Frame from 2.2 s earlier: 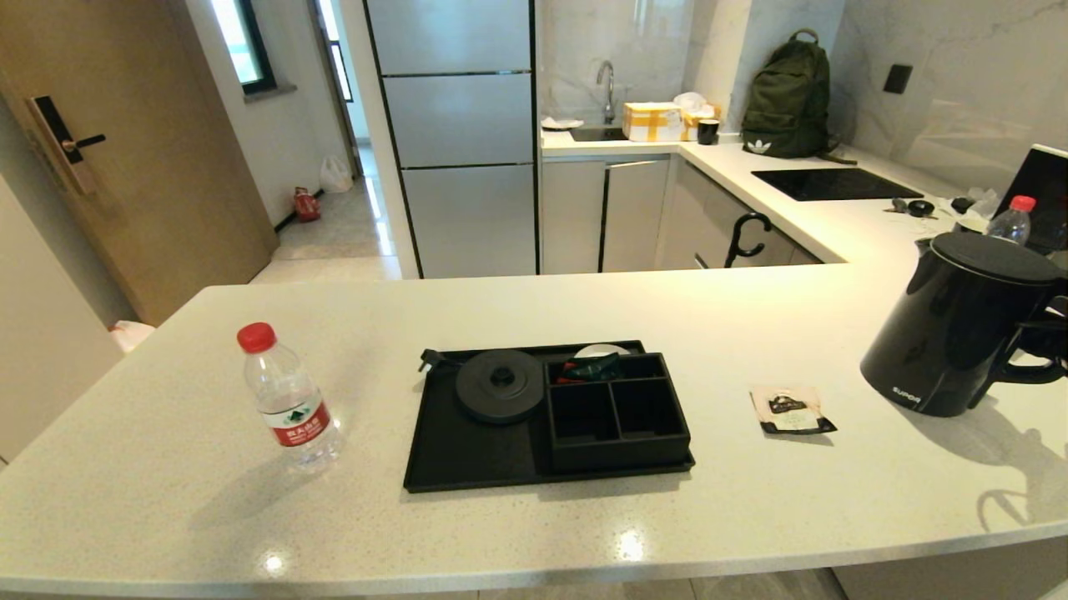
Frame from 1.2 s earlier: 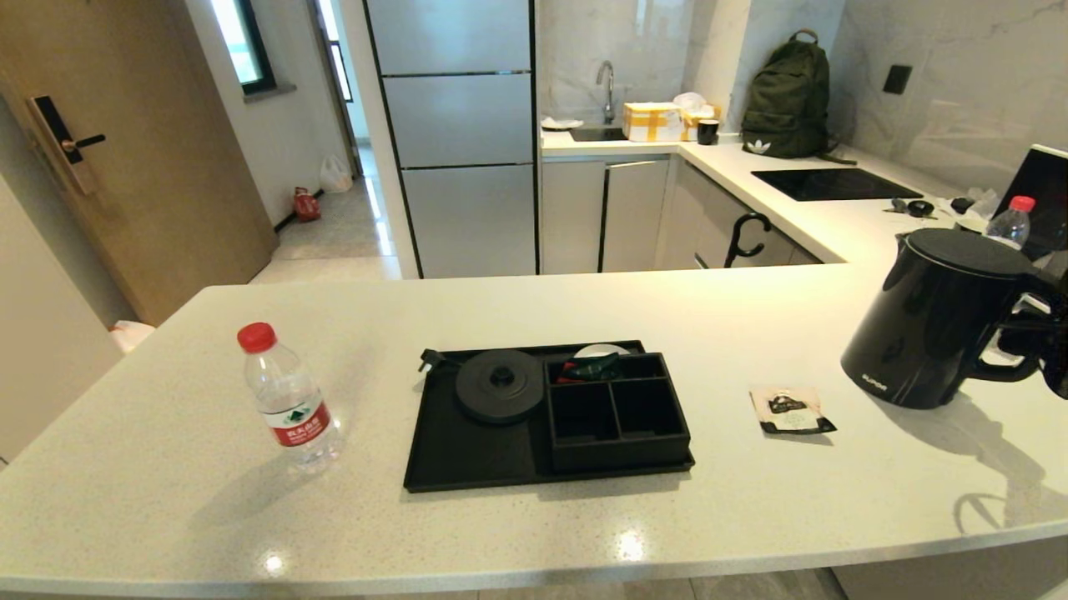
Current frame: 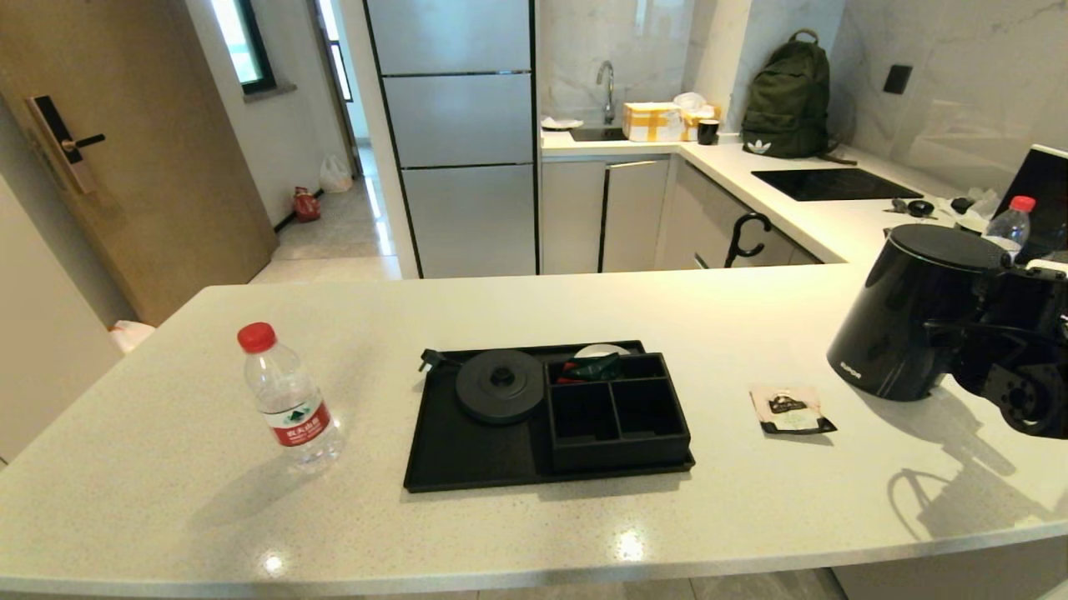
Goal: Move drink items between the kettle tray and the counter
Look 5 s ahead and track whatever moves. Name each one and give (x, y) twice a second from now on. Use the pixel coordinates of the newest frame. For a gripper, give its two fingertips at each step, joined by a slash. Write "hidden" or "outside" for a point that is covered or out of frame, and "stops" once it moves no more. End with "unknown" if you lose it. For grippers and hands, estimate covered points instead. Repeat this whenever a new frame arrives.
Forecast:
robot's right gripper: (989, 325)/outside (978, 338)/outside (952, 333)/(1061, 358) (940, 330)/(1049, 354) (914, 327)/(1023, 350) (874, 333)/(985, 352) (859, 319)/(988, 335) (1022, 288)/outside outside outside outside

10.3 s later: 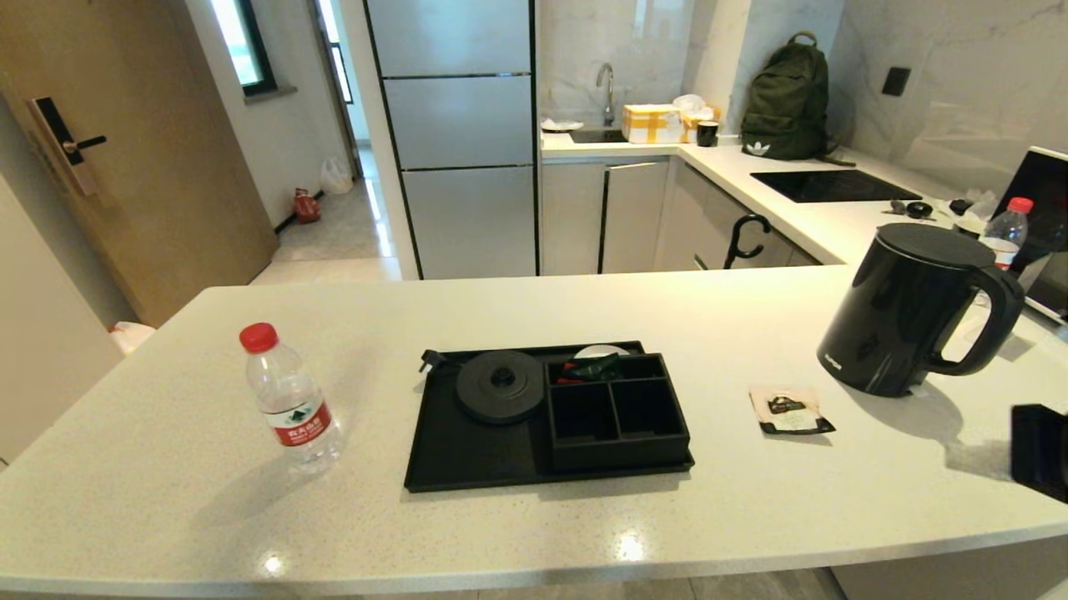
pink tea sachet: (791, 410) (791, 410) (791, 410) (791, 410) (791, 410) (791, 412) (792, 412) (785, 370) (754, 331) (697, 327) (656, 351)
robot's right gripper: (940, 452)/(942, 453) (806, 372)/(822, 380) (793, 392)/(843, 420) (784, 383)/(846, 418) (770, 390)/(837, 425) (780, 403)/(818, 421) (796, 412)/(799, 414) (795, 373)/(798, 374) (755, 331)/(759, 331) (699, 334)/(703, 334) (661, 360)/(664, 360)

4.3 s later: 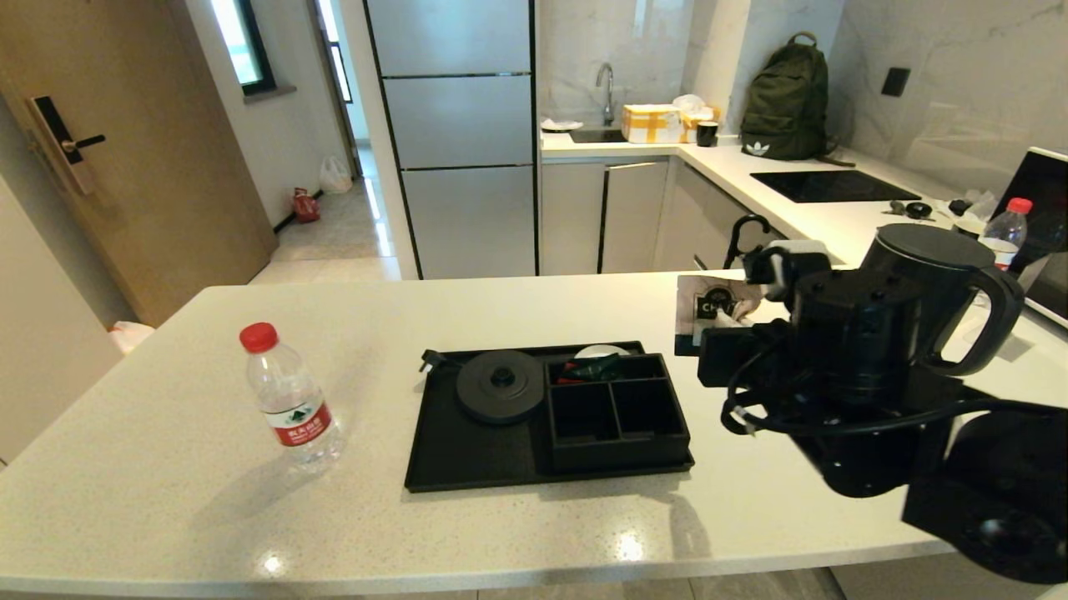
pink tea sachet: (716, 317) (660, 348) (655, 355) (655, 360) (651, 376) (645, 399) stops
robot's right gripper: (726, 319)/(730, 319) (666, 356)/(669, 356) (658, 370)/(661, 370) (659, 383)/(662, 383) (657, 374)/(670, 373) (635, 372)/(693, 369) (680, 320)/(766, 320) (880, 326)/(938, 331) (965, 343)/(969, 343) (947, 339)/(950, 340) (913, 324)/(962, 337)

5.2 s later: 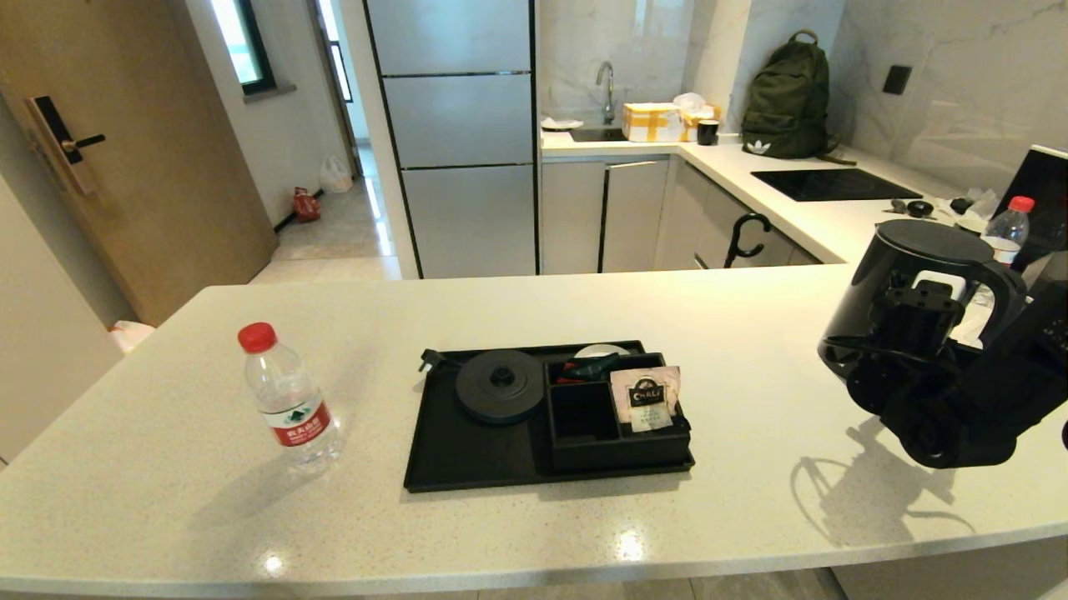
black electric kettle: (914, 305) (914, 305) (914, 305) (916, 298) (910, 293) (910, 292) (908, 290) (906, 287) stops
robot's right gripper: (904, 326)/(967, 342) (900, 331)/(986, 354) (915, 320)/(1013, 345) (922, 313)/(1019, 339) (914, 305)/(1012, 328) (922, 320)/(1022, 345) (927, 309)/(1024, 332) (920, 298)/(1014, 319) (919, 304)/(1013, 325) (919, 300)/(1013, 321) (920, 296)/(1013, 317)

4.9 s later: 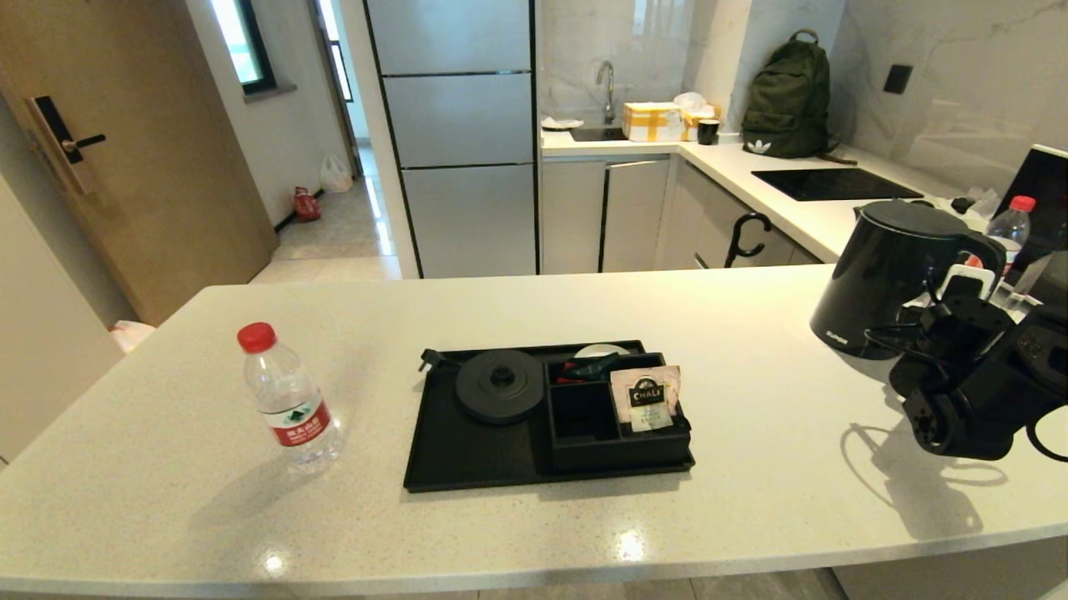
robot's right gripper: (920, 295)/(1013, 316) (920, 299)/(1014, 320) (923, 296)/(1018, 317) (935, 294)/(1032, 316) (945, 291)/(1043, 313) (944, 283)/(1040, 305) (944, 275)/(1039, 296) (943, 270)/(1037, 290) (946, 266)/(1038, 285) (953, 262)/(1047, 281) (957, 262)/(1054, 277)

